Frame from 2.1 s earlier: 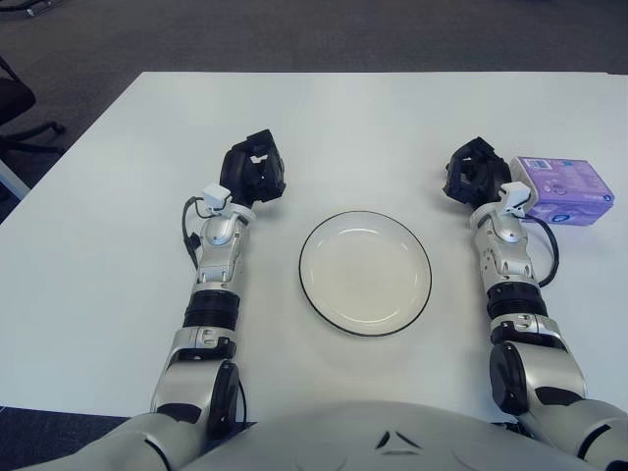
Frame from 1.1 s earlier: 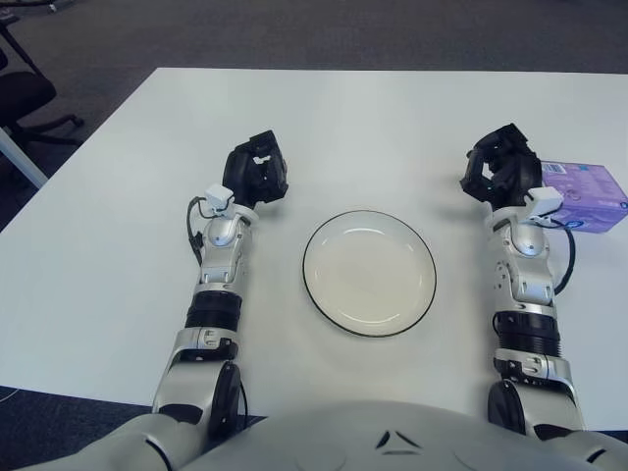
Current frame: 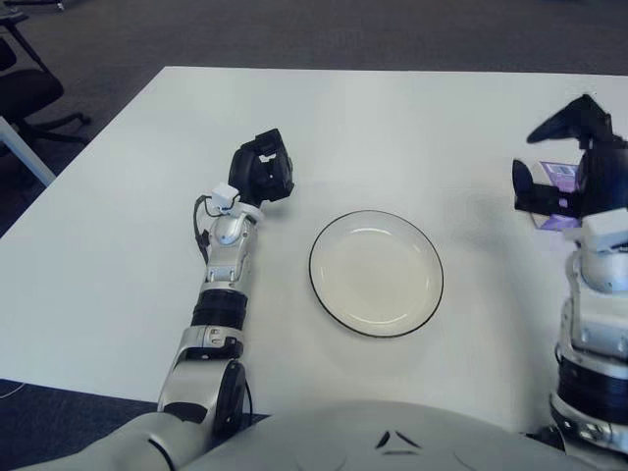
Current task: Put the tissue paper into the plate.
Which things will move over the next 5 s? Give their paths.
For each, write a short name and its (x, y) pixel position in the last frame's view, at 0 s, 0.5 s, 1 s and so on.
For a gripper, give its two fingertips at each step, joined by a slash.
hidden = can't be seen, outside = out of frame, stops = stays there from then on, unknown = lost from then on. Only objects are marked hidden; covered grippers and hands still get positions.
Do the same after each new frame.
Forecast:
purple tissue pack: (585, 195) (568, 191) (564, 191) (564, 191) (564, 191) (561, 189) (557, 187) (552, 185) (550, 183) (554, 179) (539, 162)
left gripper: (281, 149)/(277, 139) (271, 154)/(267, 144) (269, 158)/(265, 148) stops
right gripper: (517, 160)/(527, 140) (539, 190)/(560, 165) (560, 209)/(576, 157) (560, 206)/(577, 140) (556, 206)/(568, 138) (545, 205)/(549, 143) (533, 204)/(531, 148) (525, 202)/(524, 150) (520, 200)/(521, 152) (521, 198)/(530, 150) (505, 183)/(520, 133)

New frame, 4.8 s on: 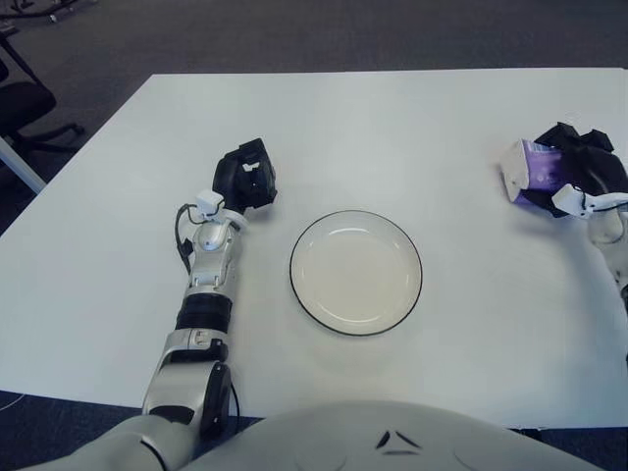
purple tissue pack: (554, 173) (517, 146) (475, 136) (436, 134) (407, 144) (384, 165) (374, 192) (378, 217) (374, 225) (360, 249) (357, 269)
right gripper: (521, 192)/(533, 144) (482, 168)/(500, 117) (446, 161)/(459, 104) (415, 165)/(419, 103) (397, 180)/(387, 114) (386, 205)/(360, 139) (389, 233)/(346, 170) (399, 257)/(345, 198) (402, 263)/(338, 207) (403, 262)/(330, 209) (399, 262)/(321, 203)

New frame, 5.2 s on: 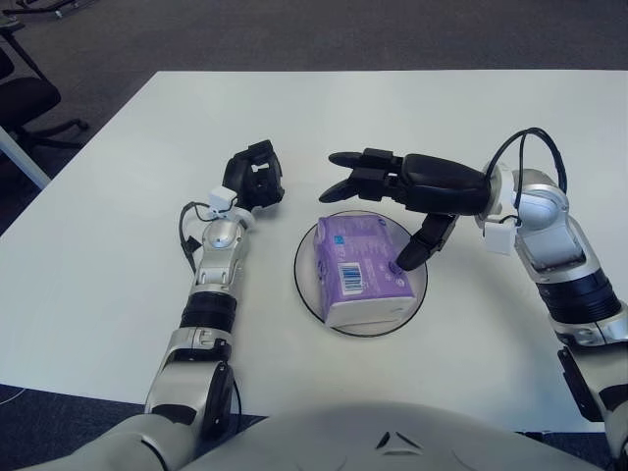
right gripper: (397, 265)/(319, 200) (404, 261)/(324, 179) (412, 248)/(338, 162) (429, 198)/(396, 111) (429, 173)/(418, 94) (437, 157)/(437, 100) (453, 149)/(448, 130) (461, 147)/(453, 150) (458, 153)/(451, 157) (454, 159)/(449, 164) (452, 162)/(447, 168)

